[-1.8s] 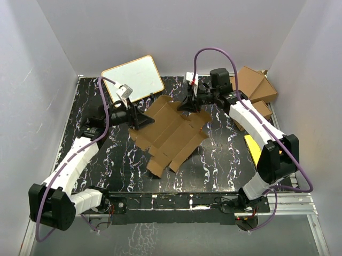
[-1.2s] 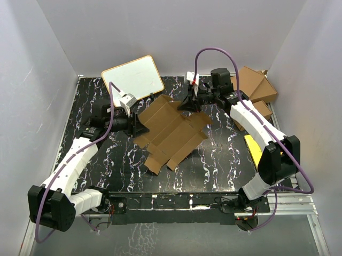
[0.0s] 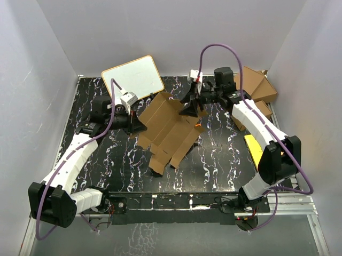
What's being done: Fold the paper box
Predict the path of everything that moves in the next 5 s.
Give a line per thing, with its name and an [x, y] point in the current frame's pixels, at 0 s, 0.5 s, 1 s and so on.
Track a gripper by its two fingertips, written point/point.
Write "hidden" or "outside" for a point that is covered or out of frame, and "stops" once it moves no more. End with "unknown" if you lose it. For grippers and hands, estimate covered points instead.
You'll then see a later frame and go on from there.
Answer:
brown cardboard box: [170, 131] [161, 109] [166, 105] [165, 105] [165, 108] [167, 104] [170, 107] [170, 110] [172, 118] [174, 134] [175, 140]
robot's left gripper: [147, 127]/[147, 128] [147, 116]/[148, 116] [155, 113]/[156, 113] [160, 114]/[160, 114] [155, 114]/[156, 114] [150, 109]/[150, 109] [152, 114]/[152, 114] [152, 116]/[152, 116] [150, 115]/[150, 115] [153, 125]/[153, 125] [157, 131]/[157, 131]
robot's right gripper: [179, 112]/[180, 102] [183, 123]/[184, 115] [172, 113]/[174, 112] [171, 109]/[172, 109] [178, 114]/[180, 110] [209, 110]/[213, 96] [203, 103]/[207, 86] [203, 98]/[205, 90] [205, 105]/[206, 104] [202, 131]/[202, 130] [203, 134]/[203, 133]

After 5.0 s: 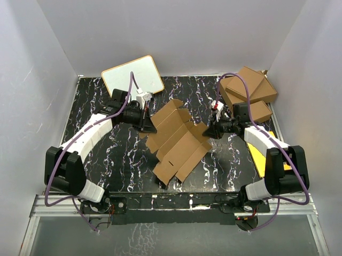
brown cardboard box: [175, 140] [172, 138] [169, 130] [170, 135] [172, 140] [172, 140] [169, 133] [166, 125] [165, 125] [165, 131] [166, 135]
robot's left gripper: [157, 131]/[157, 131] [153, 126]/[153, 126] [153, 119]/[154, 119] [155, 130]/[155, 130] [154, 129]/[155, 129] [154, 129]/[155, 130] [154, 127]/[154, 128] [150, 116]/[151, 116] [152, 121]/[153, 121] [155, 130]/[155, 130] [157, 134]/[157, 134]
robot's right gripper: [202, 134]/[203, 133] [205, 134]/[206, 133] [199, 124]/[200, 123] [194, 129]/[195, 128] [195, 124]/[197, 120] [196, 124]/[200, 118] [199, 124]/[199, 123] [197, 116]/[197, 116] [191, 119]/[191, 118] [192, 127]/[192, 127] [192, 134]/[193, 133]

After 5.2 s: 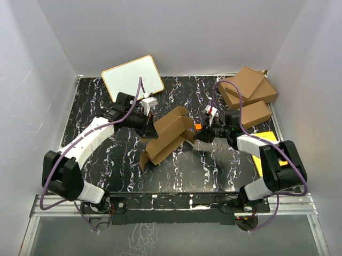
robot's right gripper: [193, 137]/[194, 136] [192, 135]/[194, 131] [209, 120]/[213, 114] [195, 122]/[196, 116] [196, 135]/[194, 124] [193, 137]/[190, 128] [191, 139]/[189, 131] [188, 141]/[187, 134] [186, 139]/[186, 131] [183, 138]/[183, 131] [181, 136]/[181, 130]

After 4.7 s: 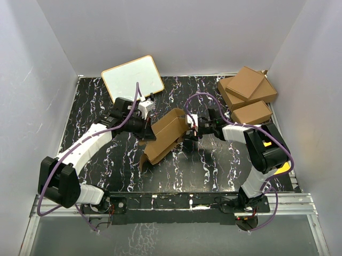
brown cardboard box: [164, 137] [163, 135] [162, 135] [166, 137] [172, 141] [177, 146] [179, 149] [181, 152] [182, 154] stops
robot's left gripper: [156, 138]/[156, 139] [154, 136]/[154, 136] [153, 136]/[153, 136] [153, 137]/[153, 137] [152, 129]/[156, 129] [149, 132]/[157, 132] [146, 140]/[153, 137] [147, 141]/[154, 136] [152, 145]/[160, 140] [162, 143]/[163, 143] [162, 142]/[163, 142]
robot's right gripper: [182, 137]/[181, 131] [180, 135]/[180, 130] [179, 135]/[179, 130] [178, 131]/[178, 129] [181, 126]/[181, 125] [197, 138]/[198, 137] [203, 143]/[204, 141] [202, 143]/[202, 141] [201, 143]/[201, 141] [200, 143]/[201, 141] [201, 146]/[203, 144]

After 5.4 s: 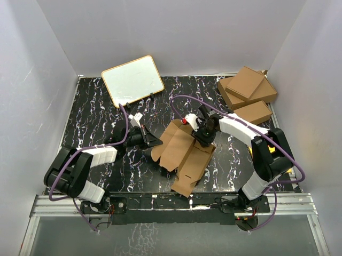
brown cardboard box: [183, 155] [183, 154] [182, 153] [181, 153] [181, 152] [181, 151] [180, 152] [180, 151] [177, 148] [172, 146] [170, 144]
robot's left gripper: [162, 142]/[163, 142] [162, 142]/[163, 141] [162, 141]/[162, 141] [161, 141]/[161, 141] [161, 141]/[161, 140] [161, 140]/[161, 139] [161, 140]/[161, 140] [161, 139]/[161, 139] [161, 132]/[161, 132] [158, 128]/[159, 128] [157, 124]/[157, 124]
robot's right gripper: [202, 147]/[204, 143] [204, 148]/[205, 145] [205, 145]/[205, 143] [203, 145]/[205, 142] [204, 144]/[205, 143] [204, 144]/[205, 141] [202, 146]/[205, 141] [202, 143]/[203, 142] [200, 145]/[205, 137] [197, 129]/[203, 117] [199, 133]/[203, 125]

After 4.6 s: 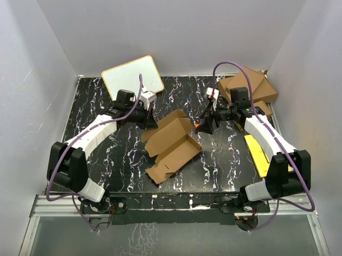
brown cardboard box: [170, 146] [169, 144] [168, 144] [167, 143] [167, 142] [167, 142] [167, 142] [165, 140] [168, 136] [175, 134] [178, 135]
robot's left gripper: [158, 127]/[158, 127] [157, 124]/[158, 125] [148, 111]/[157, 116] [135, 132]/[147, 128] [138, 146]/[145, 136] [139, 147]/[143, 140] [143, 145]/[145, 142] [145, 135]/[145, 135] [150, 125]/[151, 125] [159, 123]/[159, 123] [163, 124]/[163, 124]
robot's right gripper: [195, 129]/[199, 117] [199, 133]/[203, 124] [199, 133]/[202, 126] [199, 132]/[202, 125] [199, 133]/[202, 126] [199, 133]/[201, 126] [199, 133]/[201, 126] [199, 133]/[201, 126] [202, 131]/[206, 124] [203, 125]/[209, 119] [200, 130]/[205, 126]

